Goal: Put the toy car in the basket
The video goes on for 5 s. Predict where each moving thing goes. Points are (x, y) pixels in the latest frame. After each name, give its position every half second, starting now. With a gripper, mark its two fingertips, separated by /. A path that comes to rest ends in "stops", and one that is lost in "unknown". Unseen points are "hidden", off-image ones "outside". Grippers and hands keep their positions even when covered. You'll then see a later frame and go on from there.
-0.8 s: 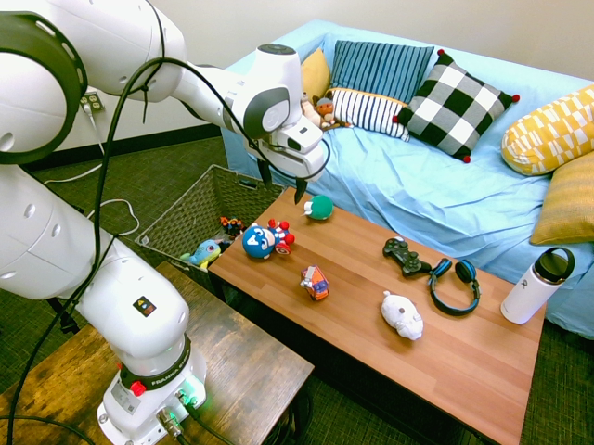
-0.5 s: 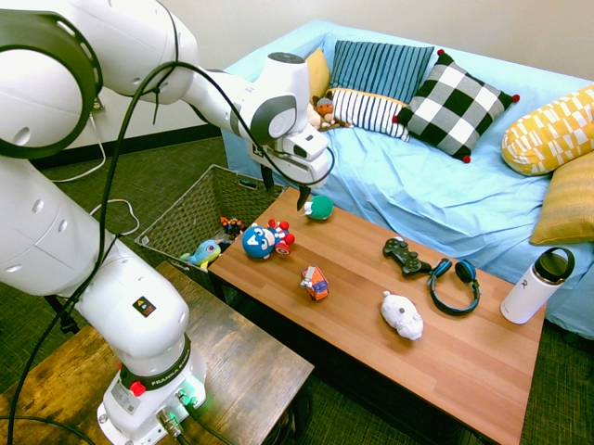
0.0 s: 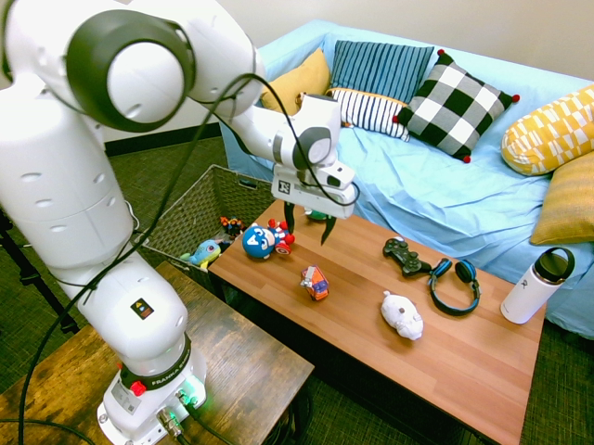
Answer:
orange toy truck: (315, 283) (315, 283) (315, 283) (316, 284) (317, 287) (317, 289) (327, 271) (236, 229) (215, 210) (202, 196) hidden
gripper: (324, 242)/(296, 233) (337, 274)/(309, 265) (327, 282)/(300, 273) (334, 281)/(307, 272) (335, 282)/(308, 273) (331, 279)/(315, 273) (341, 263)/(326, 258) (256, 215)/(240, 214) (215, 199)/(200, 200) (215, 184)/(200, 183) (241, 169)/(215, 168)

